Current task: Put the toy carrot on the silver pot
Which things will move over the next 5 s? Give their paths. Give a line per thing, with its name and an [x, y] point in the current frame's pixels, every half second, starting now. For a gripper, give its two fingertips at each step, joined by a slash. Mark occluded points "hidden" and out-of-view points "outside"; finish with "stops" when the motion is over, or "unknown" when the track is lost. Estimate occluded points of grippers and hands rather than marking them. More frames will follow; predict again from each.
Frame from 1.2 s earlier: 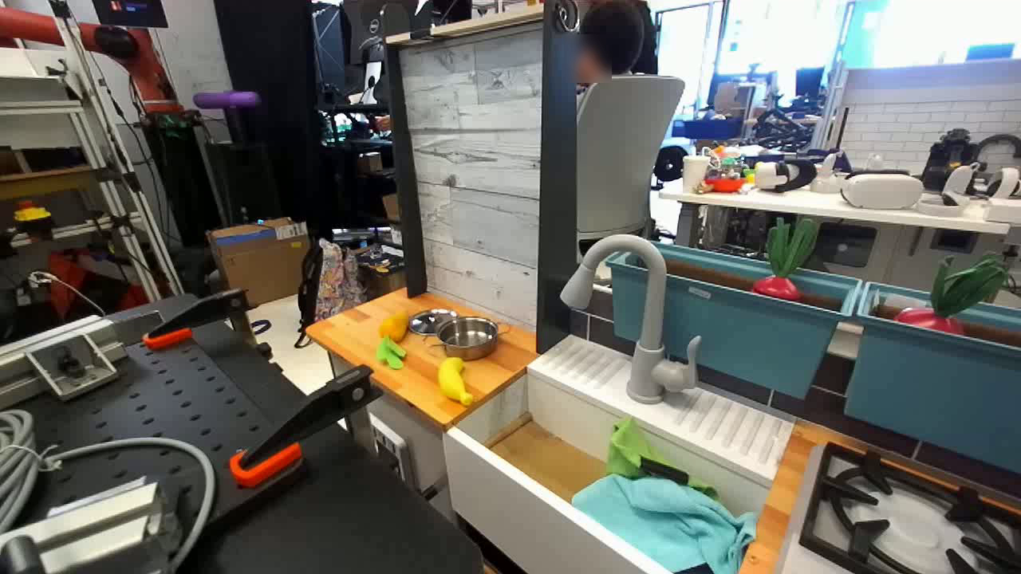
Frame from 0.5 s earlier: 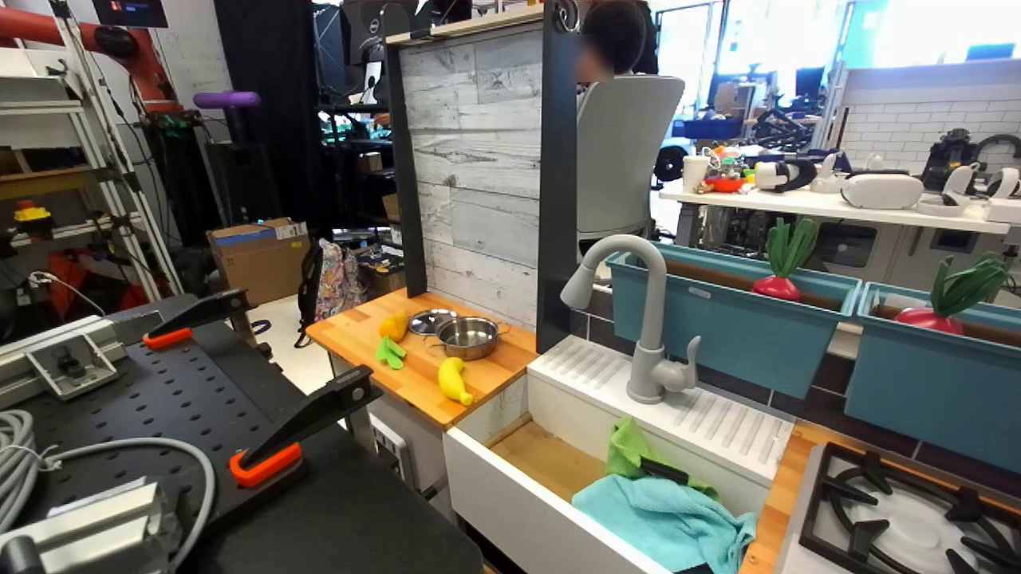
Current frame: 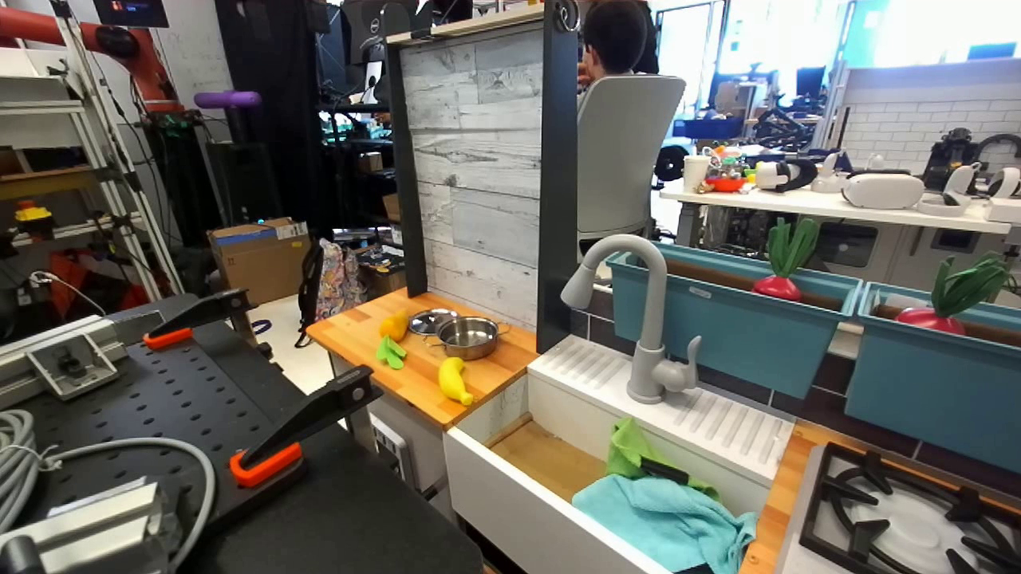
toy carrot with green leaves: [392, 338] [392, 338] [392, 338] [392, 338] [392, 338] [392, 338] [392, 338] [394, 338] [393, 309] [416, 305] [442, 305]
gripper: [322, 30]/[269, 42] [393, 157]/[332, 153] [415, 257]/[356, 246] [416, 313]/[359, 307] [409, 321]/[354, 320] [421, 307]/[370, 306] [419, 323]/[374, 321] [406, 336]/[389, 335] [398, 312]/[392, 312] [432, 265]/[426, 265] [472, 273]/[466, 273]

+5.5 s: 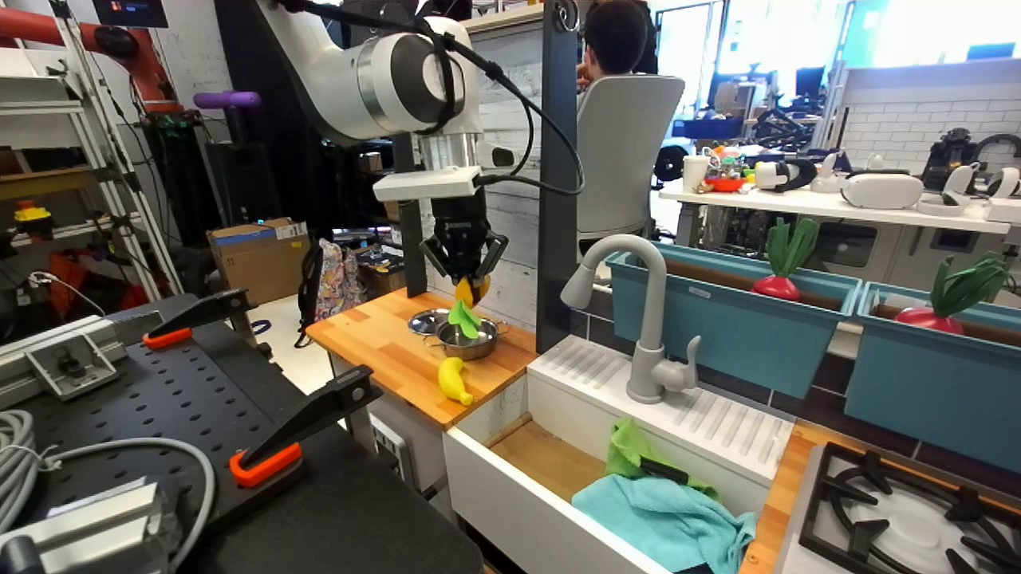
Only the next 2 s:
toy carrot with green leaves: [467, 305] [466, 317] [464, 330] [466, 335] [469, 339]
gripper: [474, 302]/[468, 301] [475, 324]/[469, 324] [477, 329]/[467, 328] [487, 323]/[450, 321] [478, 275]/[429, 275]

